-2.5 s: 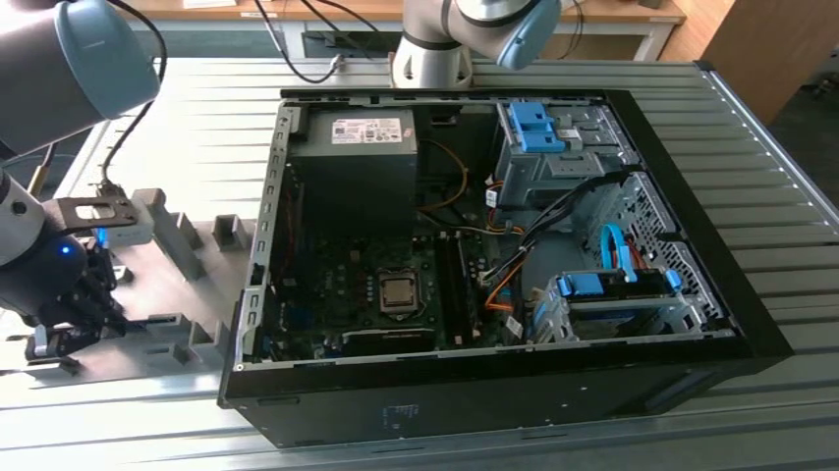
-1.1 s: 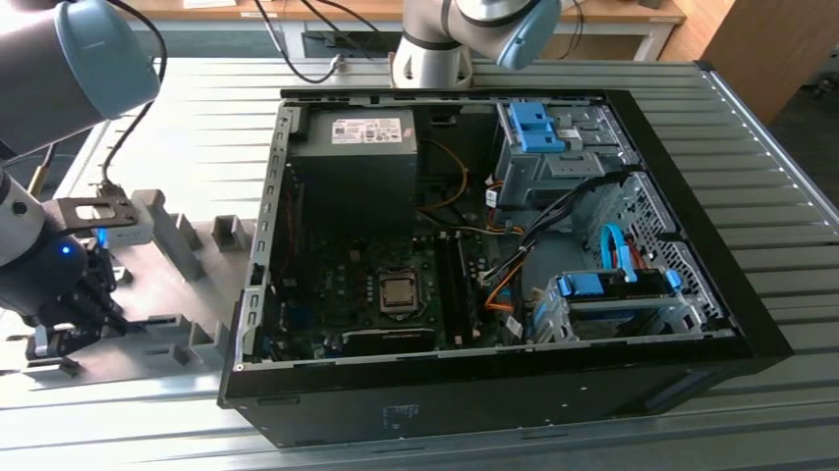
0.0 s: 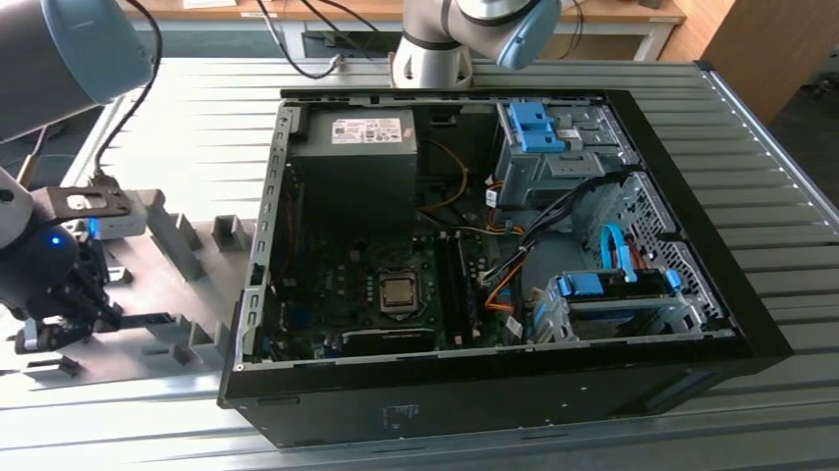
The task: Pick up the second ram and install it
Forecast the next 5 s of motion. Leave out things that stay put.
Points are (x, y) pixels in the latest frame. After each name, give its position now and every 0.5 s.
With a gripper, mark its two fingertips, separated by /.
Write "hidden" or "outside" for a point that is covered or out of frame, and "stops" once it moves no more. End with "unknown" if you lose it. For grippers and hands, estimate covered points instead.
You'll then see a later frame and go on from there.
RAM stick: (101, 324) (99, 323) (97, 322) (94, 321) (93, 319) (91, 317) (89, 315) (86, 312) (85, 311) stops
gripper: (123, 335)/(122, 338) (120, 333)/(119, 336) (118, 331)/(117, 334) (116, 330)/(115, 333) (114, 328)/(113, 332) (112, 327)/(111, 330) (110, 326)/(109, 329) (108, 324)/(107, 327) (106, 322)/(105, 325) stops

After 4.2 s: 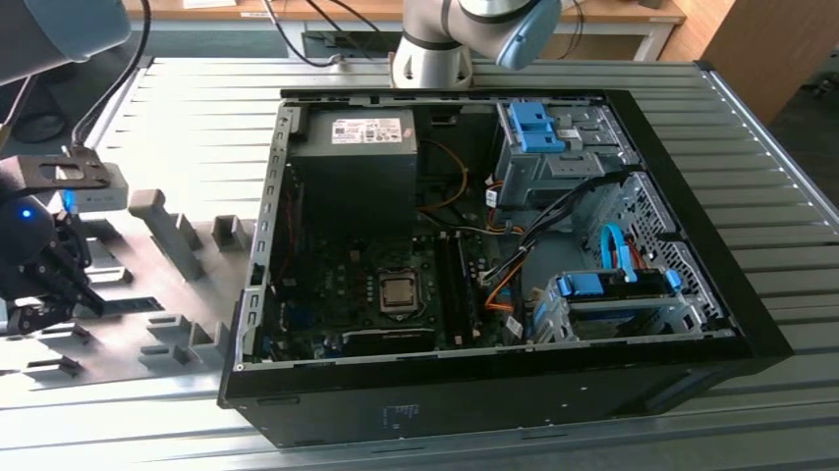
RAM stick: (84, 310) (81, 308) (79, 307) (77, 305) (75, 303) (73, 301) (70, 298) (67, 295) (64, 293) stops
gripper: (105, 321)/(104, 325) (103, 320)/(102, 323) (101, 318)/(99, 321) (98, 316)/(97, 320) (96, 314)/(95, 318) (93, 312)/(92, 316) (90, 310)/(89, 313) (88, 308)/(87, 312) (86, 306)/(84, 310) stops

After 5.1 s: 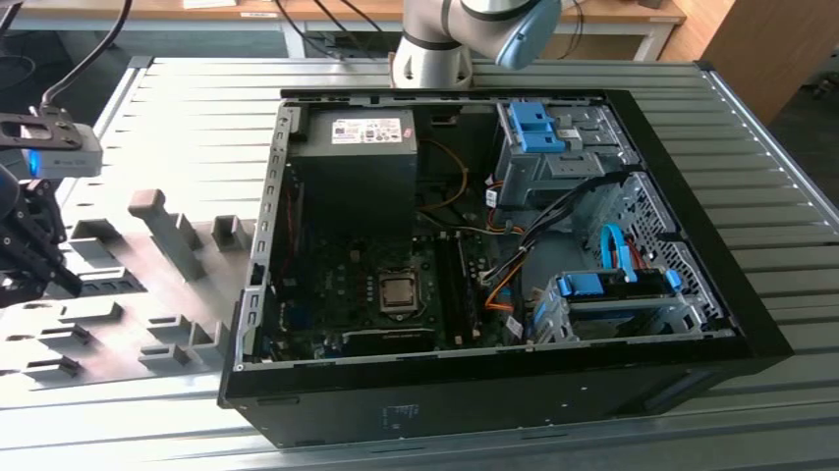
RAM stick: (59, 288) (56, 285) (53, 283) (49, 279) (42, 274) (36, 269) (30, 264) (24, 259) (19, 255) (15, 251) (10, 248)
gripper: (81, 303)/(80, 307) (79, 301)/(78, 305) (76, 299)/(74, 302) (72, 295)/(70, 299) (65, 290)/(64, 294) (58, 285)/(56, 288) (51, 279)/(49, 283) (46, 276)/(44, 279) (41, 272)/(39, 275) (36, 268)/(34, 272) (32, 265)/(30, 268)

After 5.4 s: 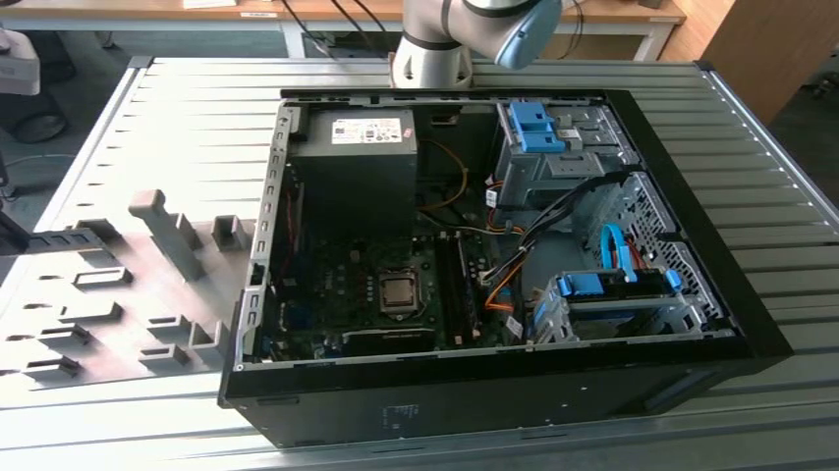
RAM stick: (7, 245) (5, 240) (4, 235) (2, 230) (1, 226) (0, 220) (0, 210) stops
gripper: (28, 262)/(26, 265) (23, 258)/(21, 262) (18, 254)/(16, 258) (13, 250)/(11, 254) (7, 245)/(5, 249) (1, 241)/outside outside outside outside outside (3, 226)/(1, 230)

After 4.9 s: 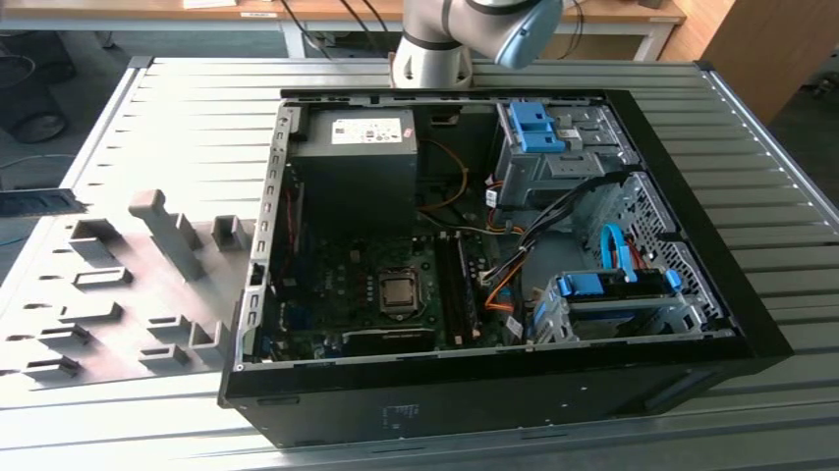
RAM stick: (0, 204) (5, 205) (16, 205) (32, 205) (52, 205) (67, 205) (77, 205) (90, 205) (103, 205) (115, 205) (129, 205)
gripper: outside (22, 225)/(20, 229) (37, 225)/(35, 229) (57, 224)/(55, 228) (77, 223)/(75, 227) (88, 223)/(87, 226) (99, 222)/(97, 226) (111, 221)/(110, 225) (123, 221)/(121, 225) (132, 220)/(130, 224) (144, 219)/(143, 223)

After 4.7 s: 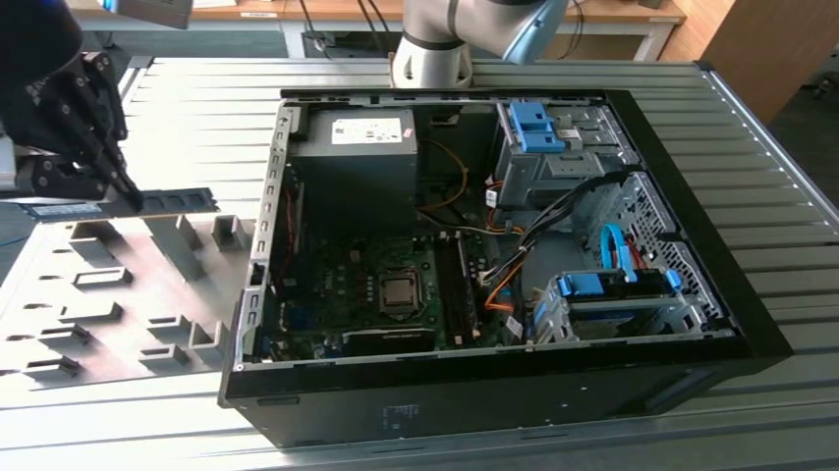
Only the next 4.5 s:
RAM stick: (119, 205) (135, 204) (150, 204) (165, 204) (176, 204) (186, 204) (198, 204) (210, 204) (222, 203) (235, 203)
gripper: (136, 220)/(135, 224) (151, 219)/(150, 223) (167, 218)/(166, 222) (181, 217)/(180, 221) (191, 217)/(190, 221) (199, 216)/(198, 220) (208, 216)/(207, 220) (217, 215)/(216, 219) (229, 215)/(228, 219) (246, 214)/(246, 218)

